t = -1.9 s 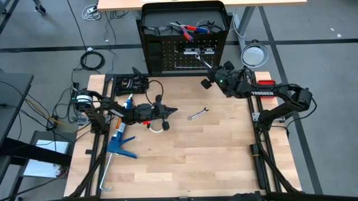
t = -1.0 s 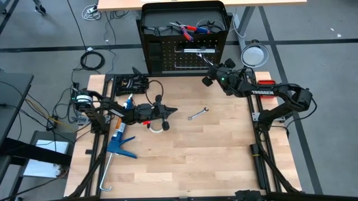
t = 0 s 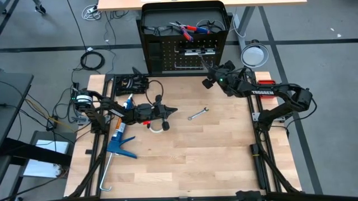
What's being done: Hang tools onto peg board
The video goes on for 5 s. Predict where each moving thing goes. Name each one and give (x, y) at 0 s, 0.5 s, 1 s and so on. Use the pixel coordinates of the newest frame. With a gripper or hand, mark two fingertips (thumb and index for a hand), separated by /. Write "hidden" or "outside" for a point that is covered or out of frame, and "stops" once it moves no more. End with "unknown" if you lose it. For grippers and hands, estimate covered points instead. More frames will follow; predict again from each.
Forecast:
silver wrench: (206, 63) (199, 63) stops
silver wrench: (198, 114) (198, 114) (198, 114) (198, 114) (198, 114) (197, 114) (198, 114) (198, 114) (199, 115) (198, 108) (197, 96)
robot's left gripper: (177, 109)/(177, 109) (177, 110)/(177, 110) (179, 115)/(179, 115) (184, 118)/(184, 118) (191, 117)/(191, 117) (190, 119)/(190, 119) (190, 119)/(190, 120) (189, 120)/(189, 120) (189, 120)/(189, 120) (190, 120)/(190, 120) (192, 117)/(192, 117)
robot's right gripper: (210, 69)/(215, 65) (201, 94)/(204, 88) (205, 111)/(206, 106) (203, 109)/(205, 106) (203, 112)/(204, 108) (203, 114)/(203, 108) (203, 112)/(202, 104) (203, 115)/(203, 108) (204, 115)/(203, 108) (204, 115)/(203, 111) (205, 104)/(206, 100)

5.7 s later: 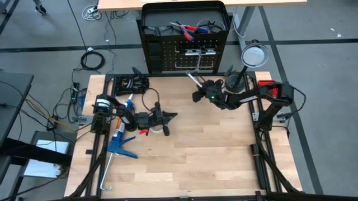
silver wrench: (195, 80) (199, 71) (205, 66) (209, 64) (210, 63) stops
robot's left gripper: (177, 114)/(177, 114) (177, 114)/(177, 114) (174, 112)/(174, 112) (174, 113)/(174, 113) (174, 113)/(174, 113) (174, 113)/(174, 113) (174, 113)/(174, 113) (173, 110)/(173, 110) (172, 105)/(172, 105) (177, 104)/(177, 104) (166, 105)/(166, 105)
robot's right gripper: (196, 85)/(200, 84) (202, 76)/(206, 76) (208, 73)/(213, 73) (212, 72)/(216, 72) (212, 70)/(216, 70) (207, 70)/(215, 69) (201, 81)/(212, 78) (198, 98)/(207, 92) (201, 108)/(209, 101) (200, 110)/(208, 103) (198, 112)/(205, 105)

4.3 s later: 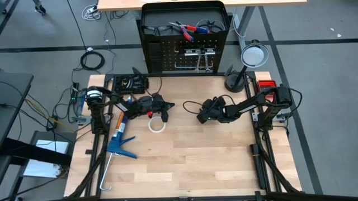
white tape roll: (157, 124) (157, 124) (157, 124) (156, 124) (154, 124) (155, 114) (153, 78) (149, 65) (152, 61) (152, 58) (153, 58)
robot's left gripper: (175, 104)/(175, 104) (173, 104)/(173, 104) (158, 111)/(159, 113) (154, 114)/(156, 119) (151, 117)/(152, 120) (154, 106)/(154, 107) (148, 71)/(149, 71) (143, 58)/(144, 59) (145, 55)/(146, 56) (144, 53)/(145, 54) (145, 52)/(146, 53)
robot's right gripper: (200, 110)/(208, 103) (199, 111)/(207, 104) (195, 112)/(201, 104) (192, 111)/(197, 103) (192, 111)/(197, 103) (192, 111)/(197, 103) (194, 112)/(198, 104) (192, 112)/(197, 105) (191, 112)/(196, 105) stops

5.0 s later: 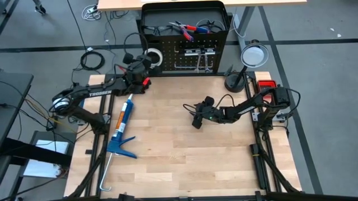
robot's left gripper: (145, 52)/(146, 53) (145, 52)/(147, 52) (146, 54)/(148, 55) (145, 54)/(149, 56) (145, 55)/(149, 57) (145, 59)/(150, 62) (146, 58)/(150, 62) (148, 57)/(153, 60) (148, 57)/(155, 61) (147, 59)/(154, 63) (144, 58)/(151, 63)

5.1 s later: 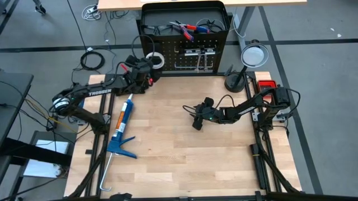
human hand: outside outside outside outside outside outside outside outside outside (234, 197)/(235, 193) (230, 194)/(228, 187)
robot's left gripper: (144, 58)/(151, 62) (143, 59)/(151, 64) (144, 62)/(151, 68) (154, 78)/(161, 84) (155, 88)/(161, 94) (157, 93)/(162, 99) (159, 99)/(163, 105) stops
robot's right gripper: (190, 114)/(193, 107) (190, 115)/(193, 108) (190, 115)/(194, 108) (191, 116)/(194, 108) (184, 112)/(188, 105) (178, 99)/(182, 91) (180, 69)/(184, 60) (184, 46)/(187, 37) (191, 44)/(194, 34) (189, 42)/(192, 32) (187, 40)/(188, 32)

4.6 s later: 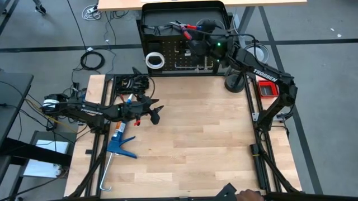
red and blue pliers: (189, 30) (189, 30) (189, 29) (189, 29) (189, 26) (189, 22) (189, 23) (191, 55) (194, 95) (197, 116) (197, 120)
human hand: (234, 197)/(235, 193) (229, 194)/(227, 185) (225, 190)/(218, 178) (224, 190)/(215, 176) (227, 192)/(218, 178) (230, 193)/(220, 179) outside outside outside outside outside
robot's left gripper: (159, 100)/(164, 106) (159, 100)/(164, 106) (159, 100)/(164, 106) (159, 100)/(164, 106) (159, 100)/(164, 106) (159, 100)/(164, 106) (159, 100)/(164, 106) (158, 98)/(163, 104) (157, 97)/(162, 102) (158, 95)/(163, 100) (157, 94)/(163, 99)
robot's right gripper: (189, 40)/(191, 31) (186, 40)/(188, 32) (183, 39)/(185, 31) (185, 37)/(186, 30) (185, 36)/(186, 32) (187, 29)/(189, 25) (187, 29)/(188, 25) (193, 62)/(195, 59) (197, 106)/(199, 103) (195, 120)/(197, 118) (196, 122)/(198, 119)

